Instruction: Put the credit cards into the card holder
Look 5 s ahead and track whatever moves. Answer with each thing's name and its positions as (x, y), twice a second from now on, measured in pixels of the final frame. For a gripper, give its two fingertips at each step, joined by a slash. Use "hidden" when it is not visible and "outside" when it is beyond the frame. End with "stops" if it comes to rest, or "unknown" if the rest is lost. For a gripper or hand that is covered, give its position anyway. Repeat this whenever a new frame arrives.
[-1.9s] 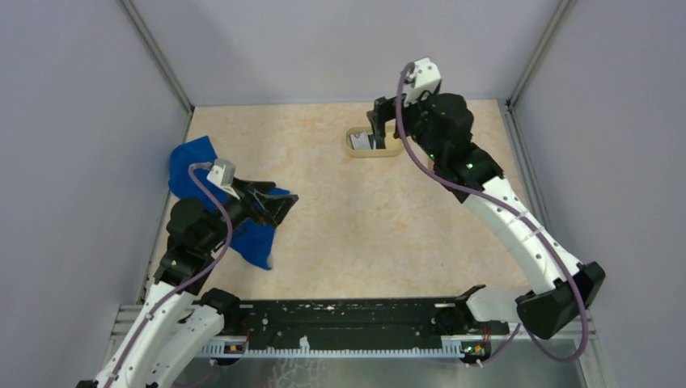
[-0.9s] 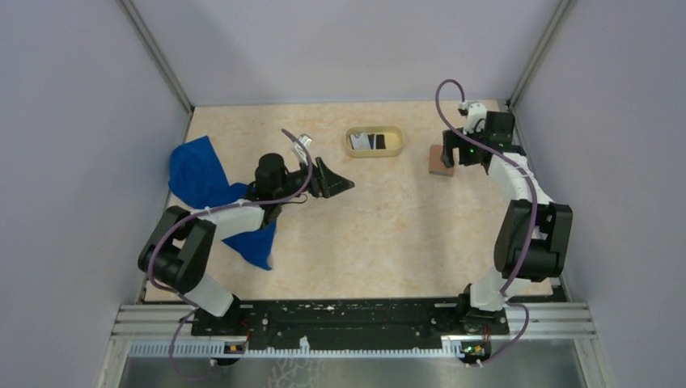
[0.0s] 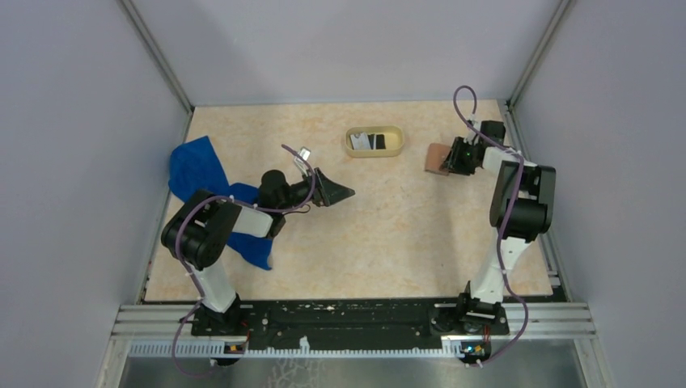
brown card holder: (438, 159) (432, 171) (393, 240) (386, 253) (386, 253) (386, 253) (386, 253) (388, 251) stops
robot's left gripper: (346, 190)/(354, 191) (344, 192)/(352, 193) (346, 230)/(354, 235) (348, 245)/(355, 249) (359, 243)/(365, 244) (364, 245)/(369, 246) stops
robot's right gripper: (442, 168)/(447, 170) (439, 180)/(439, 180) (407, 240)/(407, 239) (405, 248)/(401, 226) (387, 264)/(380, 254) (387, 255)/(383, 248) (388, 255)/(383, 247) (391, 250)/(388, 244) (389, 246)/(387, 244) (393, 241)/(393, 239) (394, 244)/(392, 239)

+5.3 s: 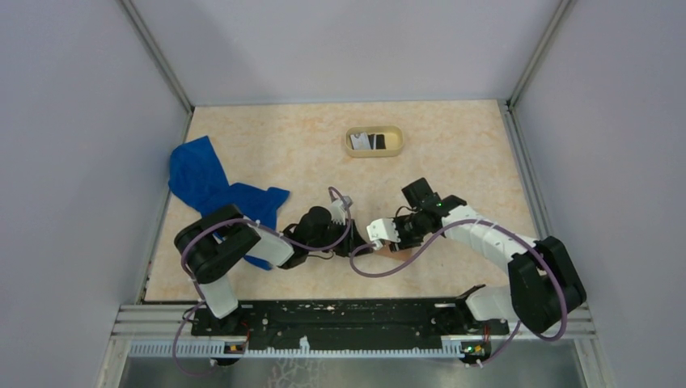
robot's right gripper: (398, 244)/(394, 234) (397, 245)/(394, 236) (397, 245)/(394, 236) (392, 246)/(390, 236) (394, 244)/(392, 237) (393, 235)/(393, 235) (395, 219)/(395, 219) stops

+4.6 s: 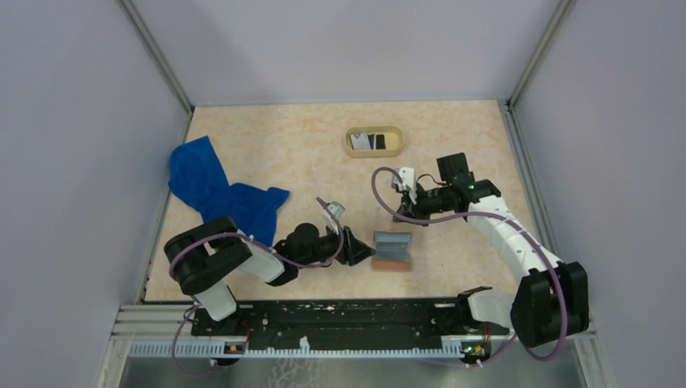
robot's right gripper: (394, 218)/(394, 218) (395, 214)/(395, 214) (410, 210)/(410, 210) (415, 205)/(422, 194) (391, 226)/(392, 207) (386, 259)/(389, 230) (386, 257)/(392, 233) (383, 254)/(389, 230) (385, 253)/(391, 234) (387, 248)/(390, 237) (388, 244)/(389, 240)

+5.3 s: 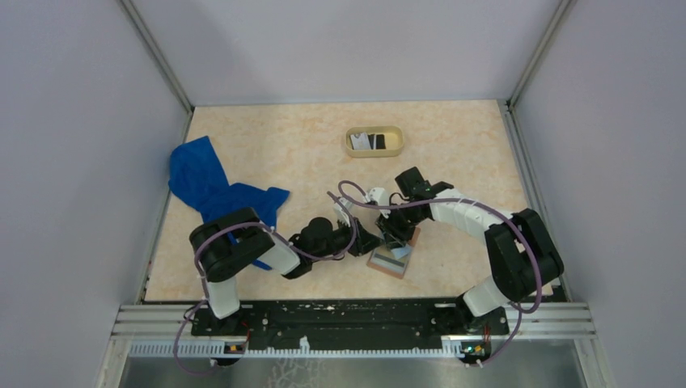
brown card holder: (394, 250) (394, 250) (394, 250) (394, 250) (394, 250) (395, 250) (395, 250) (394, 249) (381, 235) stops
robot's left gripper: (382, 240)/(383, 241) (387, 238)/(389, 239) (393, 236)/(397, 238) (390, 232)/(396, 234) (389, 225)/(394, 226) (376, 236)/(381, 238) (402, 276)/(406, 278) (407, 278)/(409, 279) (377, 252)/(379, 252) (352, 239)/(365, 245) (338, 232)/(356, 236)
robot's right gripper: (387, 247)/(390, 241) (392, 237)/(396, 229) (391, 230)/(399, 214) (392, 229)/(402, 208) (393, 226)/(402, 207) (398, 239)/(406, 224) (405, 235)/(407, 232) (407, 233)/(407, 232) (402, 230)/(405, 226) (396, 215)/(399, 208) (392, 224)/(394, 216)

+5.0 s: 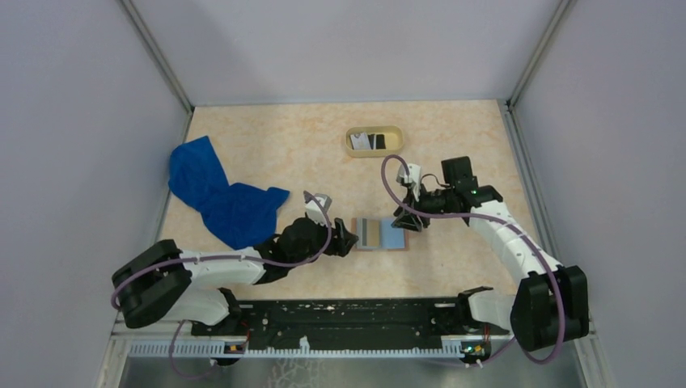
beige oval tray: (374, 141) (374, 141) (374, 141) (374, 142) (376, 152) (386, 191) stops
black credit card: (377, 141) (377, 141) (377, 141) (377, 142) (379, 152) (389, 190) stops
silver credit card: (361, 141) (361, 141) (361, 141) (361, 142) (363, 153) (374, 195) stops
robot's left gripper: (338, 231)/(356, 236) (335, 194)/(357, 198) (321, 183)/(337, 187) (327, 179)/(340, 186) (328, 180)/(340, 187) (330, 184)/(341, 189) (342, 184)/(356, 184) (349, 190)/(358, 190) (354, 192)/(362, 193) stops
robot's right gripper: (392, 223)/(394, 215) (391, 202)/(397, 173) (380, 163)/(381, 138) (375, 158)/(373, 142) (375, 166)/(375, 166) (393, 204)/(392, 202) (382, 184)/(386, 166) (372, 189)/(383, 187) (376, 190)/(390, 188) (372, 192)/(384, 190) (368, 192)/(377, 192)

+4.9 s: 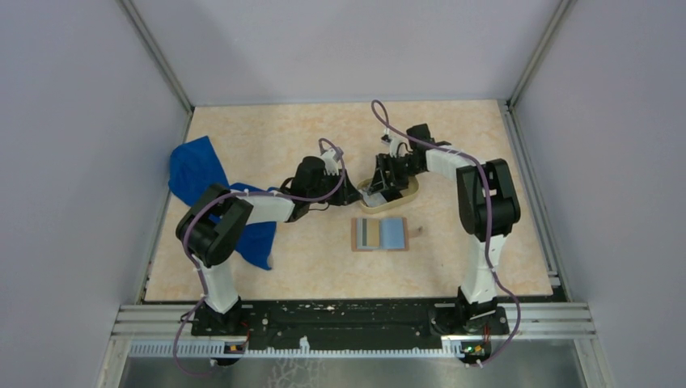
black credit card: (391, 192) (390, 193) (390, 193) (390, 193) (391, 192) (391, 192) (391, 192) (390, 188) (388, 182) (391, 171) (391, 173)
robot's left gripper: (358, 196)/(362, 196) (358, 197)/(362, 197) (358, 197)/(363, 197) (358, 197)/(363, 197) (359, 197)/(363, 198) (359, 197)/(363, 198) (359, 197)/(363, 198) (359, 197)/(363, 197) (359, 197)/(364, 197) (353, 200)/(361, 201) (344, 206)/(350, 221)
robot's right gripper: (367, 194)/(378, 193) (363, 192)/(369, 193) (366, 195)/(373, 196) (368, 195)/(371, 195) (371, 196)/(375, 196) (366, 200)/(370, 201) (370, 198)/(373, 199) (375, 195)/(378, 196) (383, 190)/(384, 191) (391, 180)/(391, 180) (393, 170)/(393, 170)

